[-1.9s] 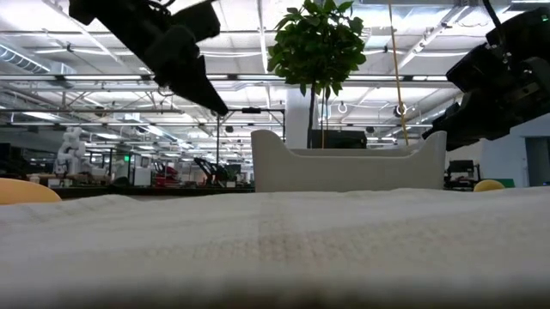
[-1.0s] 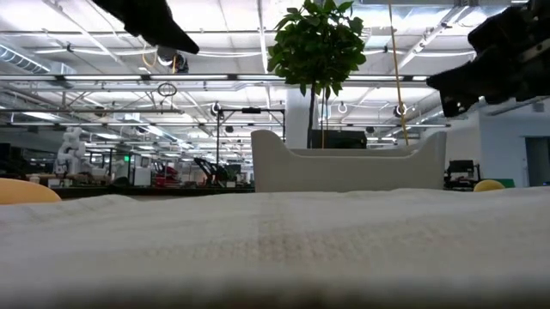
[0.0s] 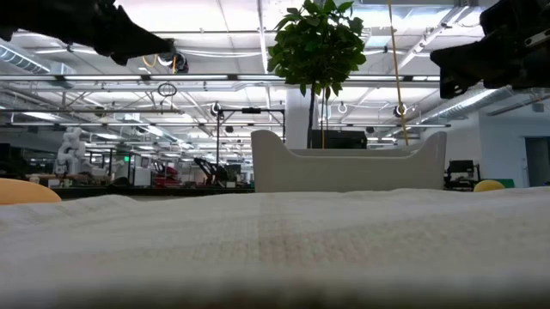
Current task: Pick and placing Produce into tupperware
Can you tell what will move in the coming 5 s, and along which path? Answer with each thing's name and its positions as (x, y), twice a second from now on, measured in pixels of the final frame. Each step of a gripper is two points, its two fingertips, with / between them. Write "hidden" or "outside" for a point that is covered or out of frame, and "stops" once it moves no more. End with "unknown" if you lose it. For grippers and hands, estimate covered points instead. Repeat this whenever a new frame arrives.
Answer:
robot's left gripper: (171, 46)/(171, 46) (150, 43)/(150, 43) (139, 47)/(139, 47) (139, 50)/(138, 49) (139, 50)/(138, 49) (139, 49)/(139, 49) (141, 44)/(140, 43) (141, 44)/(139, 44) (140, 47)/(139, 46) stops
robot's right gripper: (433, 54)/(433, 54) (438, 41)/(438, 41) (435, 51)/(435, 51) (420, 89)/(420, 89) (434, 81)/(434, 81) (461, 89)/(461, 89) (466, 113)/(466, 113) (469, 135)/(469, 135) (482, 144)/(478, 144) (488, 151)/(477, 151) (502, 170)/(488, 169)

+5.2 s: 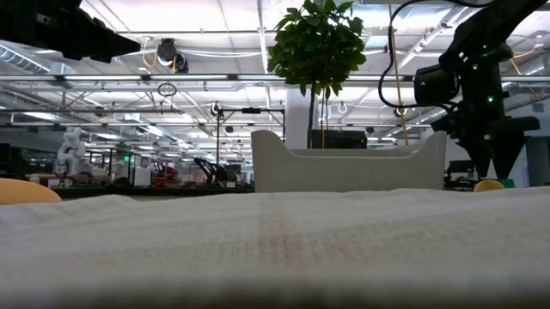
yellow lemon: (489, 191) (492, 191) (492, 191) (486, 186) (481, 181) (471, 172) (459, 160) (444, 138) (439, 131) (423, 124) (399, 106)
robot's right gripper: (500, 174)/(484, 170) (511, 188)/(489, 182) (505, 195)/(486, 187) (501, 196)/(486, 189) (495, 191)/(484, 185) (483, 175)/(474, 171) (469, 167)/(460, 165) (447, 137)/(439, 137) (448, 135)/(440, 136) (431, 129)/(422, 131) (400, 110)/(389, 114)

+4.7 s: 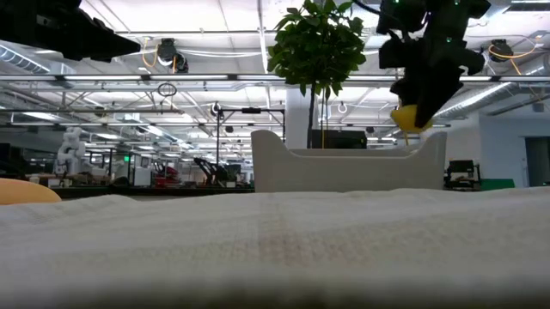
yellow lemon: (411, 118) (388, 96) (365, 74) (350, 80) (353, 109) (356, 127) (357, 138) (356, 152) (356, 165) (359, 169) (361, 172)
robot's right gripper: (416, 122)/(406, 125) (389, 99)/(377, 103) (372, 79)/(362, 85) (352, 83)/(341, 88) (358, 117)/(344, 120) (372, 136)/(355, 137) (371, 134)/(351, 133) (369, 171)/(350, 167) (368, 174)/(351, 172) (366, 174)/(351, 174) (370, 179)/(354, 178)

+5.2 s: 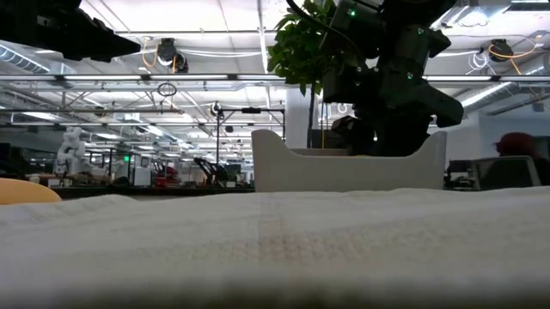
robot's right gripper: (370, 179)/(354, 178) (379, 181)/(361, 181) (380, 181)/(360, 182) (368, 144)/(351, 147) (349, 131)/(347, 131) (342, 108)/(341, 108) (353, 75)/(353, 75) (376, 67)/(376, 67) (401, 45)/(401, 45) (419, 45)/(419, 45) (420, 46)/(420, 46)

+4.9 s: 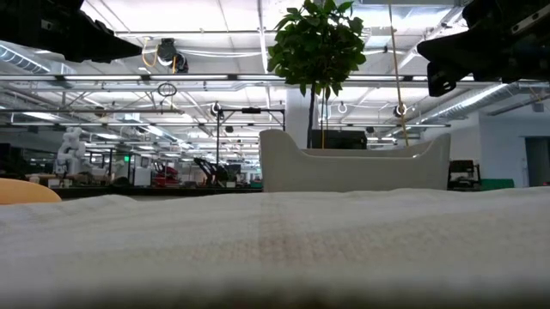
robot's left gripper: (141, 52)/(140, 52) (143, 56)/(142, 55) (143, 32)/(141, 31) (117, 42)/(114, 39) (74, 41)/(70, 36) (43, 10)/(38, 2) outside outside outside outside outside
robot's right gripper: (419, 46)/(419, 46) (420, 52)/(420, 52) (420, 52)/(420, 52) (420, 56)/(420, 56) (420, 56)/(420, 56) (423, 64)/(423, 64) stops

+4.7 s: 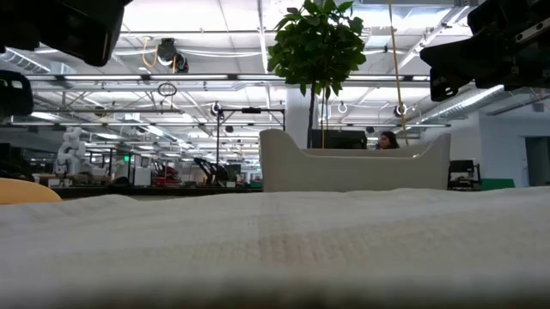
long orange-yellow vegetable: (10, 198) (10, 198) (10, 198) (10, 198) (34, 171) (58, 144) (123, 104) (187, 64) (210, 31) (240, 19) (270, 44)
robot's left gripper: outside outside outside outside outside (64, 168)/(45, 158) (167, 117)/(163, 112) (227, 65)/(222, 59) (207, 34)/(200, 28) (247, 29)/(240, 21) (276, 50)/(271, 42)

